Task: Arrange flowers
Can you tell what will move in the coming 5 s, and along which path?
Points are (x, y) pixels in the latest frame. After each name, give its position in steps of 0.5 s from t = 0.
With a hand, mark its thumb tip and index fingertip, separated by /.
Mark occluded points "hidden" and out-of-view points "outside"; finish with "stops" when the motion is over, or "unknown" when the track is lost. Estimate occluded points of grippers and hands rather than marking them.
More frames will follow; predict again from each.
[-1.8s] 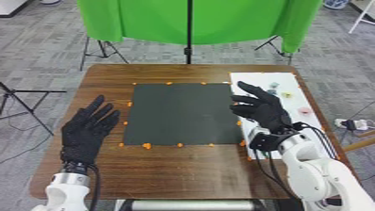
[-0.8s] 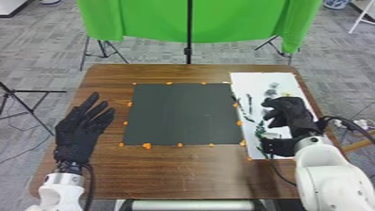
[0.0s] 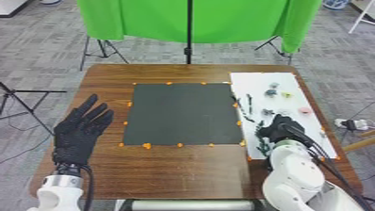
green leafy sprig: (261, 138) hidden hidden hidden (192, 123) (165, 127) (155, 127) (151, 126) stops
left hand: (74, 109)/(96, 95) (74, 110)/(95, 96) (74, 110)/(94, 96) (72, 108)/(92, 94) (79, 101)/(100, 88) (91, 81)/(113, 66) (89, 70)/(111, 53) (87, 66)/(110, 49) (81, 71)/(104, 55) (71, 86)/(93, 72) (65, 101)/(87, 86)
right hand: (258, 132)/(272, 122) (253, 135)/(263, 124) (252, 135)/(260, 123) (237, 121)/(244, 108) (187, 107)/(192, 93) (159, 113)/(163, 102) (150, 115)/(153, 104) (147, 112)/(148, 100) (145, 112)/(152, 96) (175, 107)/(189, 91) (248, 104)/(266, 91)

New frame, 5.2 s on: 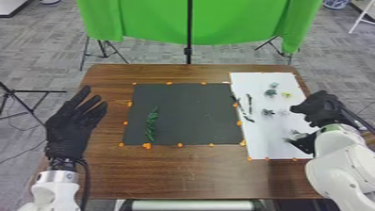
branched stem with olive buds: (306, 142) (306, 142) (306, 142) (305, 132) (219, 113) (204, 118) (188, 122) (172, 127) (172, 129) (175, 131) (176, 131)
left hand: (66, 102)/(88, 87) (65, 108)/(87, 93) (64, 110)/(86, 94) (60, 110)/(81, 94) (60, 107)/(83, 92) (62, 105)/(84, 90) (63, 102)/(86, 88) (65, 100)/(88, 86) (68, 100)/(90, 86) stops
right hand: (291, 109)/(308, 97) (313, 142)/(328, 127) (306, 145)/(315, 132) (304, 135)/(313, 123) (222, 115)/(229, 101) (205, 118)/(211, 105) (187, 122)/(192, 109) (170, 125)/(173, 113) (167, 126)/(171, 112) (168, 119)/(176, 102) (191, 107)/(202, 91)

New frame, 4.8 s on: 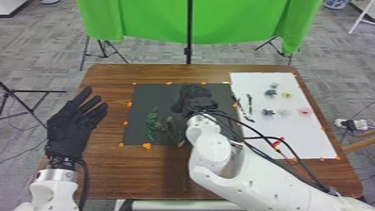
dark forked sprig: (244, 108) (244, 108) (244, 108) (244, 108) hidden hidden hidden (227, 89) (214, 120) (210, 128) (209, 128)
left hand: (69, 101)/(90, 88) (69, 104)/(90, 91) (69, 106)/(90, 93) (70, 106)/(91, 93) (70, 106)/(91, 93) (70, 106)/(91, 93) (68, 107)/(90, 94) stops
right hand: (172, 109)/(182, 91) (220, 105)/(233, 91) (246, 105)/(261, 93) (238, 109)/(248, 97) (231, 107)/(235, 97) (230, 104)/(234, 92) (234, 98)/(241, 84) (223, 93)/(232, 77) (211, 121)/(219, 107) (209, 128)/(217, 115) (219, 116)/(231, 101)

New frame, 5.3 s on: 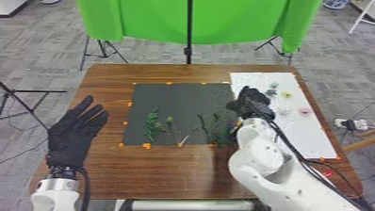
left hand: (69, 110)/(91, 97) (70, 109)/(92, 95) (71, 108)/(92, 95) (69, 108)/(90, 95) (65, 108)/(86, 94) (64, 109)/(86, 95) (64, 109)/(85, 95) (64, 105)/(85, 91) (67, 94)/(88, 80) (72, 80)/(94, 67) (78, 67)/(100, 53)
right hand: (227, 106)/(242, 91) (247, 116)/(260, 102) (257, 119)/(266, 105) (257, 112)/(268, 97) (258, 101)/(271, 84) (262, 124)/(272, 109) (266, 128)/(273, 114) (249, 120)/(255, 106) (202, 107)/(206, 93) (175, 111)/(176, 98) (149, 116)/(147, 103)

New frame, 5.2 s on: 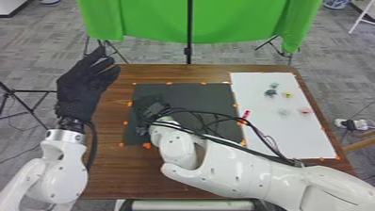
white flower: (284, 112) (284, 112) (284, 112) (284, 112) hidden hidden (204, 98) (144, 98) (146, 109) (144, 115) (143, 116)
left hand: (80, 62)/(103, 47) (68, 81)/(91, 67) (55, 101)/(77, 86) (56, 105)/(78, 90) (57, 105)/(79, 91) (56, 101)/(78, 87) (56, 97)/(78, 83) (66, 67)/(90, 52) (71, 66)/(95, 52) (73, 69)/(96, 54) (61, 93)/(84, 79)
right hand: (138, 118)/(135, 105) (166, 100)/(168, 88) (214, 88)/(221, 77) (290, 107)/(301, 96) (272, 115)/(280, 102) (238, 108)/(243, 96) (204, 101)/(206, 89) (145, 100)/(142, 86) (148, 104)/(143, 88) (149, 101)/(146, 83) (178, 85)/(181, 72)

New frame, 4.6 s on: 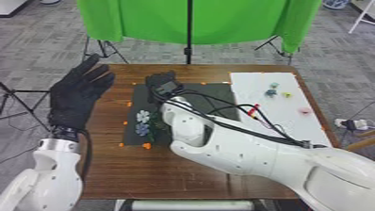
pink flower: (305, 111) (305, 111) hidden hidden (309, 117) (312, 118) (308, 117) (301, 114) (293, 113) hidden hidden
left hand: (73, 69)/(97, 55) (58, 99)/(81, 85) (53, 105)/(76, 89) (56, 108)/(78, 92) (59, 109)/(81, 94) (60, 110)/(81, 94) (60, 110)/(82, 94) (62, 110)/(83, 94) (62, 109)/(84, 94) (62, 109)/(83, 94) (58, 109)/(80, 93)
right hand: (149, 100)/(147, 82) (185, 81)/(190, 70) (272, 102)/(281, 90) (295, 114)/(304, 102) (301, 106)/(309, 93) (310, 98)/(322, 87) (310, 104)/(322, 94) (303, 119)/(312, 107) (292, 114)/(303, 102) (285, 114)/(294, 102) (271, 108)/(278, 96)

